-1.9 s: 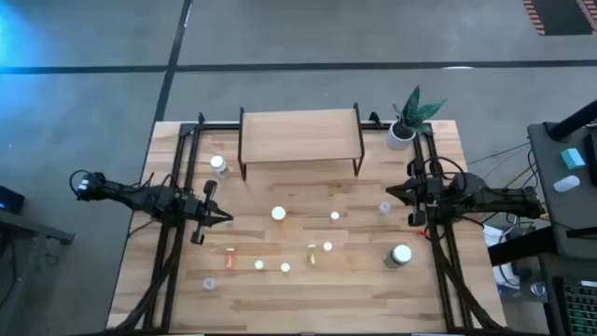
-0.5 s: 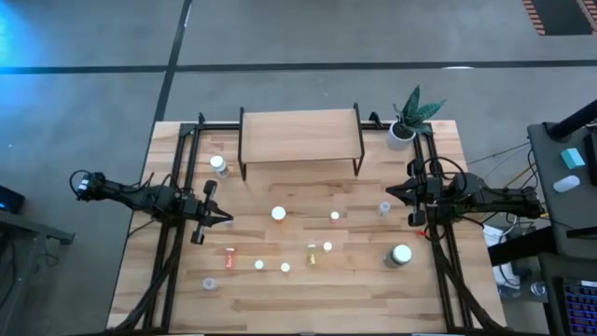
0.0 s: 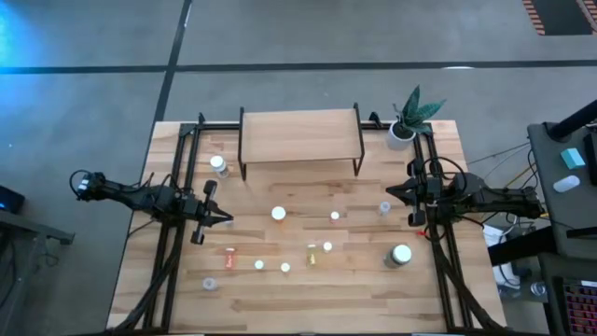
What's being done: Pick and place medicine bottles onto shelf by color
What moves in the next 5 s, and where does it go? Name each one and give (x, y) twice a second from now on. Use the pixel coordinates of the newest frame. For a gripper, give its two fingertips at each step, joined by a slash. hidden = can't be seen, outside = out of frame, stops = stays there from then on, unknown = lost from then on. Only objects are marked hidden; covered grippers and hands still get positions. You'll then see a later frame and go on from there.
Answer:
robot's left gripper: (234, 220)/(234, 220) (234, 220)/(234, 220) (234, 220)/(234, 220) (234, 220)/(234, 220) (234, 220)/(234, 220) (234, 220)/(234, 220) (234, 220)/(234, 220) (234, 220)/(234, 220) (234, 220)/(234, 220) (229, 214)/(229, 214) (230, 184)/(230, 184)

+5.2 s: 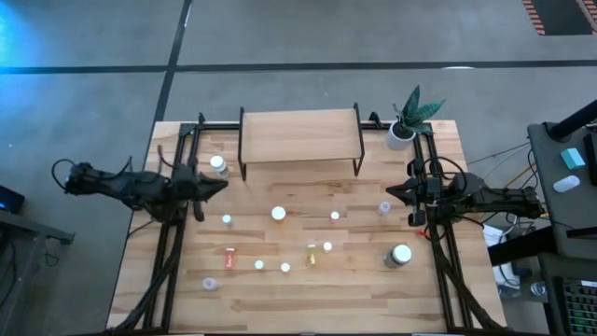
robot's left gripper: (232, 187)/(232, 187) (236, 193)/(240, 204) (244, 200)/(249, 212) (227, 208)/(233, 219) (219, 211)/(228, 225) (221, 205)/(229, 220) (225, 207)/(232, 221) (221, 199)/(221, 216) (220, 202)/(218, 219) (221, 205)/(219, 220) (224, 208)/(223, 218)

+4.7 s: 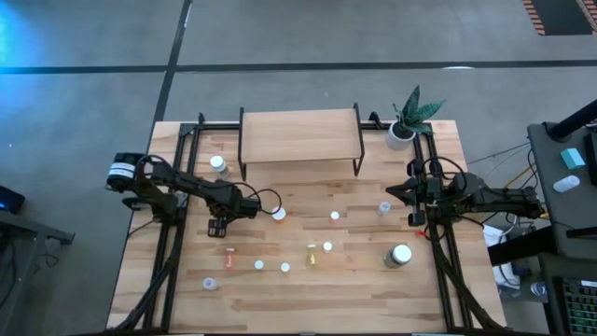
small white medicine bottle: hidden hidden hidden hidden (264, 168) (260, 129) (260, 122) (260, 115) stops
robot's left gripper: (221, 207)/(219, 220) (224, 209)/(223, 218) (225, 211)/(225, 217) (247, 210)/(248, 215) (267, 161)/(271, 166) (259, 117)/(264, 119) (255, 110)/(261, 112) (260, 113)/(266, 115) (260, 113)/(265, 115) (255, 113)/(261, 114) (255, 112)/(261, 114)

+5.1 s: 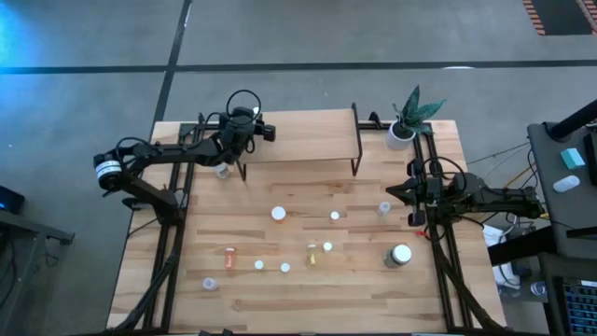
robot's left gripper: (255, 112)/(261, 114) (252, 111)/(263, 114) (244, 108)/(256, 110) (245, 111)/(256, 117) (252, 147)/(259, 156) (246, 151)/(252, 161) (243, 149)/(249, 159) (251, 154)/(256, 164) (251, 155)/(256, 165) (252, 156)/(257, 166) (253, 164)/(256, 175)

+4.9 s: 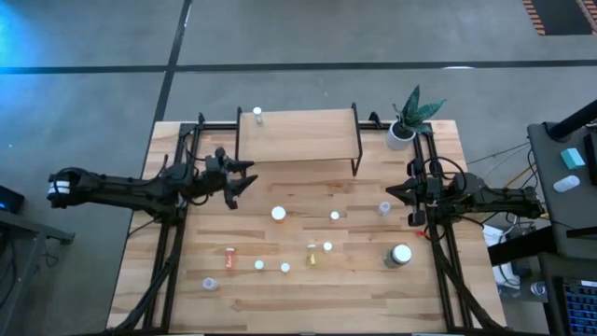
robot's left gripper: (254, 164)/(257, 175) (253, 165)/(256, 176) (242, 167)/(242, 180) (243, 167)/(242, 179) (242, 165)/(241, 178) (241, 164)/(241, 177) (248, 169)/(248, 182) (241, 169)/(240, 182) (234, 170)/(232, 183) stops
robot's right gripper: (380, 193)/(380, 193) (380, 193)/(380, 193) (380, 193)/(380, 193) (380, 193)/(380, 193) (380, 193)/(380, 193) (380, 193)/(380, 193) (384, 189)/(384, 189) (389, 182)/(389, 182) (388, 175)/(388, 175) stops

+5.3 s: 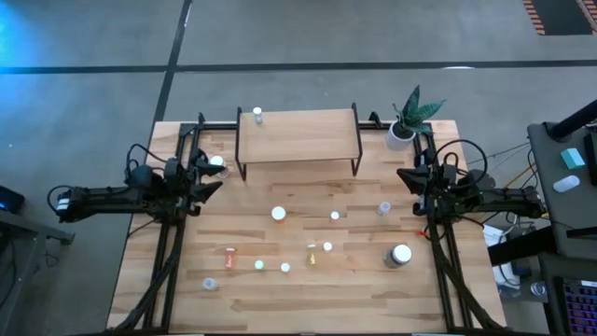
robot's right gripper: (387, 175)/(387, 175) (387, 175)/(387, 175) (386, 175)/(386, 175) (386, 176)/(386, 176) (381, 182)/(381, 178) (368, 189)/(368, 180) (365, 195)/(365, 187) (361, 197)/(361, 189) stops

